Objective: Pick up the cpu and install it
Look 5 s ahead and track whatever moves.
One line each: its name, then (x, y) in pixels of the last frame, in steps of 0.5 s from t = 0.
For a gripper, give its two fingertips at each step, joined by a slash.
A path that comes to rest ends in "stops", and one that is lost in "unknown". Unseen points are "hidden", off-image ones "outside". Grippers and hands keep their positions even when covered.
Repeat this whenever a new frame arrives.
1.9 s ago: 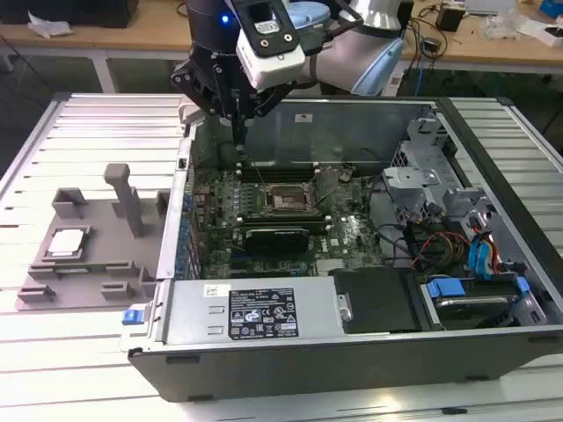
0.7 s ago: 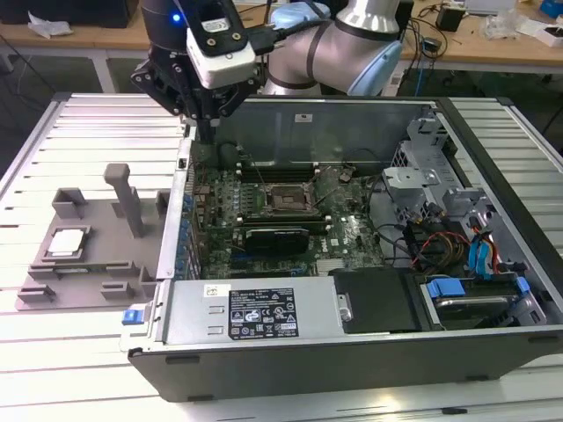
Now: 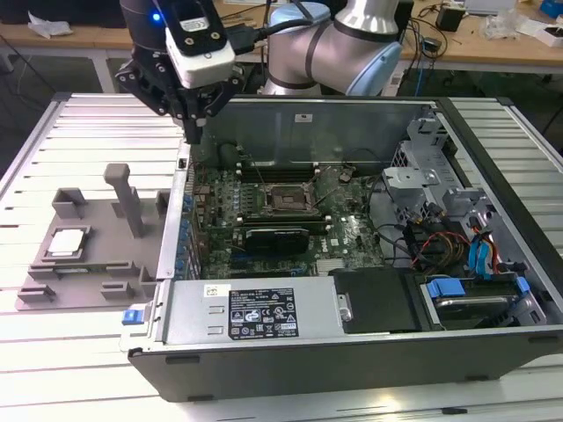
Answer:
gripper: (197, 148)/(196, 148) (184, 147)/(183, 147) (174, 147)/(173, 147) (165, 147)/(165, 147) (156, 147)/(155, 147) (147, 148)/(147, 148) (130, 148)/(130, 148) (122, 148)/(121, 148) (113, 148)/(113, 148) (106, 148)/(105, 148) (99, 148)/(99, 148)

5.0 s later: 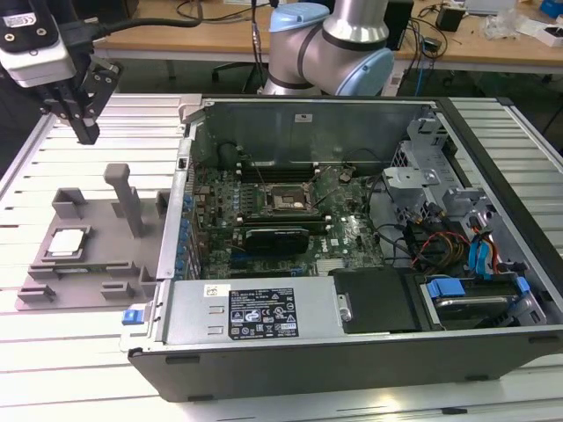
gripper: (99, 148)/(99, 148) (89, 149)/(88, 149) (79, 149)/(79, 149) (69, 149)/(69, 149) (53, 149)/(53, 149) (39, 149)/(38, 149) (26, 149)/(26, 149) (15, 149)/(14, 149) stops

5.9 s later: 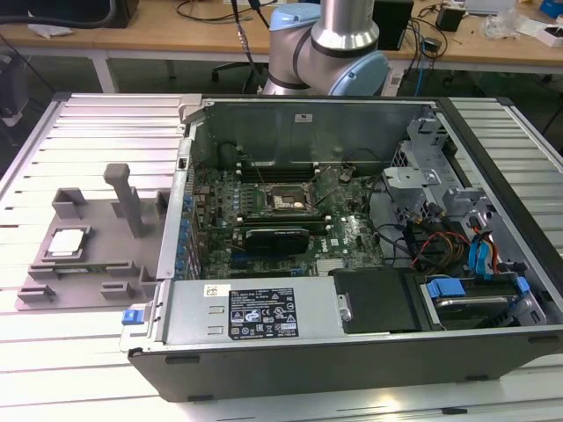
gripper: (25, 150)/outside (34, 148)/outside (32, 151)/outside (33, 152)/outside (33, 158)/outside (36, 159)/outside (34, 160)/outside (36, 163)/outside (38, 166)/outside (39, 169)/outside (41, 171)/outside

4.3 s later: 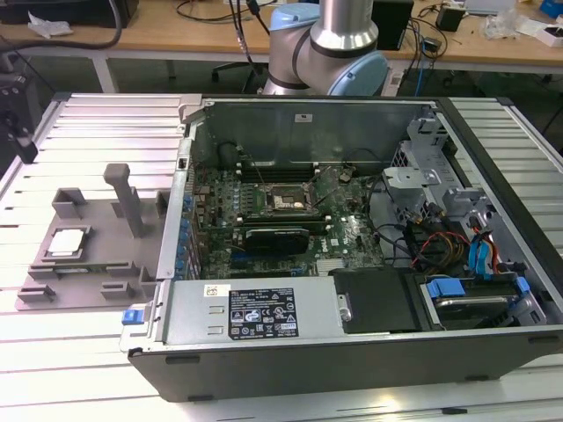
gripper: (39, 168)/outside (40, 170)/outside (42, 173)/outside (43, 175)/(1, 177) (44, 177)/(2, 179) (45, 178)/(3, 181) (46, 180)/(4, 182) (47, 182)/(5, 184) (48, 183)/(6, 185) (49, 185)/(8, 187) (50, 187)/(9, 189)

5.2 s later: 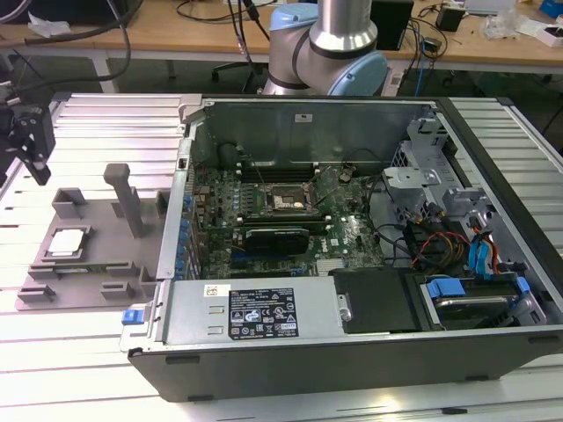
gripper: (50, 188)/(10, 190) (52, 190)/(11, 192) (53, 192)/(13, 194) (54, 194)/(14, 196) (55, 196)/(16, 199) (56, 198)/(17, 200) (57, 199)/(18, 202) (58, 201)/(19, 203) (59, 203)/(21, 205) (60, 204)/(22, 207) (61, 206)/(23, 209)

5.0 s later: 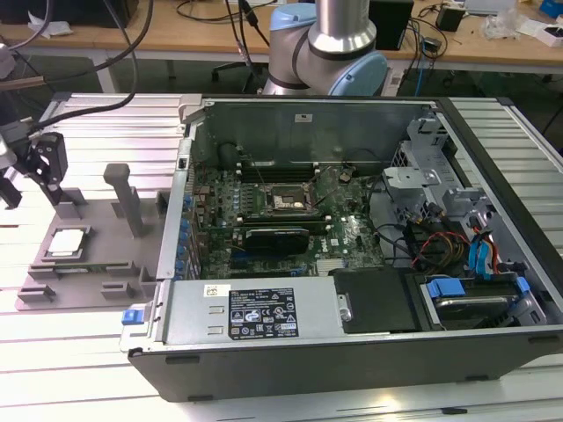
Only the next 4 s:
gripper: (61, 206)/(23, 209) (62, 208)/(24, 211) (64, 211)/(26, 213) (66, 215)/(29, 218) (67, 217)/(30, 220) (68, 219)/(31, 222) (69, 221)/(32, 223) stops

